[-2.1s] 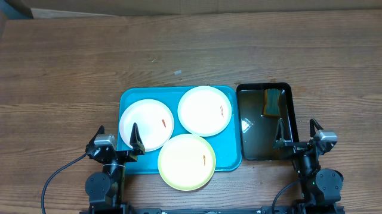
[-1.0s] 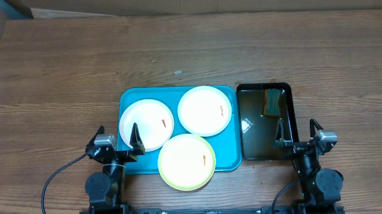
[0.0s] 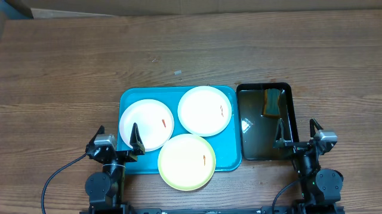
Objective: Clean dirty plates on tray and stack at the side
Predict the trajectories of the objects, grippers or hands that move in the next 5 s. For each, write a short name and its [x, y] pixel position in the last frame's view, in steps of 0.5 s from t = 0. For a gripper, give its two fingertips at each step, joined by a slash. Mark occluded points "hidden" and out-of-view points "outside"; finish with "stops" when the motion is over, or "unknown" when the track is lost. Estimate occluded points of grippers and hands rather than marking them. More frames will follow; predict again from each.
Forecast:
robot's left gripper: [104, 127]/[134, 124] [104, 127]/[134, 124] [104, 127]/[134, 124] [110, 123]/[141, 124] [117, 123]/[147, 127] [106, 120]/[140, 123] [115, 93]/[145, 91] [153, 109]/[153, 109] [176, 123]/[176, 123] [190, 124]/[190, 124] [176, 106]/[180, 105]
robot's right gripper: [279, 121]/[309, 120] [279, 121]/[309, 120] [279, 121]/[309, 120] [279, 121]/[309, 120] [279, 121]/[309, 120] [279, 121]/[309, 120] [279, 121]/[309, 120] [279, 121]/[309, 120] [280, 121]/[309, 120] [292, 117]/[324, 119] [281, 98]/[310, 107]

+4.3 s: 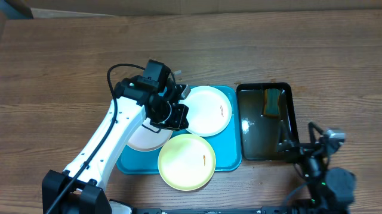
robot's left gripper: [187, 126]/[187, 126] [185, 111]/[186, 111] [171, 104]/[177, 103] [176, 108]/[179, 108] stops
robot's right gripper: [280, 123]/[308, 123] [290, 97]/[323, 106] [273, 104]/[299, 112] [272, 103]/[299, 110] [269, 108]/[293, 114] [266, 118]/[279, 121] [264, 128]/[280, 131] [263, 107]/[283, 108] [262, 114]/[282, 115] [264, 108]/[288, 109] [262, 109]/[284, 110]

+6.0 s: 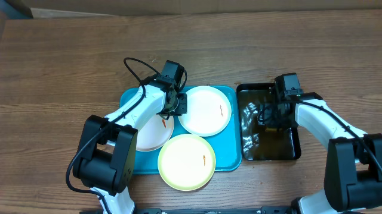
green and yellow sponge: [272, 118] [272, 117] [272, 116] [272, 116] [272, 113] [272, 110] [268, 110] [262, 109] [247, 101] [234, 105] [220, 109]
robot's right gripper: [261, 120]/[281, 121] [261, 114]/[280, 115] [265, 110]/[278, 111] [267, 116]/[278, 117] [273, 117]/[273, 117] [274, 111]/[274, 111] [268, 109]/[268, 109] [265, 111]/[265, 111] [240, 93]/[240, 93] [218, 102]/[218, 102] [219, 110]/[219, 110]

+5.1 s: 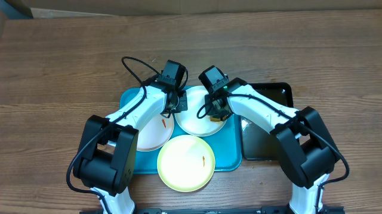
white plate: [201, 111] [201, 111] [201, 111] [201, 111] [202, 111] [204, 111] [206, 111] [206, 96] [207, 86] [213, 85] [219, 88]
green and yellow sponge: [217, 110] [235, 111] [253, 111] [267, 113] [269, 117] [272, 118] [275, 117] stops
robot's left gripper: [175, 106]/[176, 106] [174, 106]/[176, 106] [173, 106]/[177, 106] [174, 106]/[180, 106] [176, 107]/[178, 107] [175, 109]/[179, 108] [178, 110]/[179, 110] [178, 97]/[178, 97] [180, 81]/[180, 81] [183, 82]/[183, 82] [192, 84]/[192, 84]
robot's right gripper: [219, 109]/[219, 109] [193, 112]/[193, 112] [229, 100]/[229, 100] [266, 114]/[267, 114] [266, 117]/[271, 118] [260, 107]/[281, 113] [275, 94]/[298, 107] [275, 93]/[298, 106] [274, 93]/[297, 106] [277, 82]/[277, 82] [309, 103]/[309, 103]

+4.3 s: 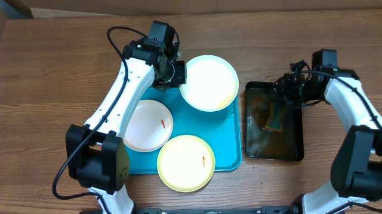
white plate: [209, 83] [218, 88] [220, 88] [219, 87] [217, 86] [219, 82] [239, 79] [267, 76] [263, 82] [248, 81] [118, 55]
robot's left gripper: [181, 82]/[181, 82] [190, 85]/[190, 85] [192, 84]/[192, 84] [192, 84]/[192, 84] [190, 83]/[190, 83] [189, 78]/[189, 78] [215, 76]/[215, 76] [252, 65]/[252, 65] [256, 63]/[256, 63] [224, 70]/[225, 70] [95, 71]/[95, 70]
robot's right gripper: [263, 94]/[269, 99] [311, 93]/[311, 93] [303, 111]/[303, 111] [299, 115]/[299, 115] [295, 113]/[295, 113] [303, 101]/[306, 104] [315, 88]/[333, 107] stops

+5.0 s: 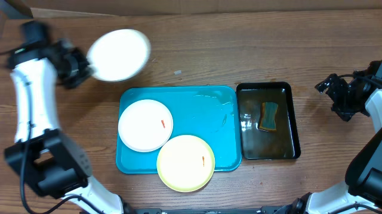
white plate: [118, 55] [104, 75] [89, 96] stops
yellow-green plate: [186, 163] [186, 163] [186, 163] [186, 163] [186, 163] [191, 166] [195, 169] [201, 147] [206, 127] stops
robot's left gripper: [95, 71]/[95, 70] [62, 109]/[62, 109] [75, 106]/[83, 89] [130, 121]/[147, 116] [148, 165]/[160, 163] [155, 177]/[163, 175] [165, 179]/[165, 179] [173, 137]/[173, 137] [180, 126]/[180, 126] [175, 110]/[188, 110] [177, 112]/[187, 114]

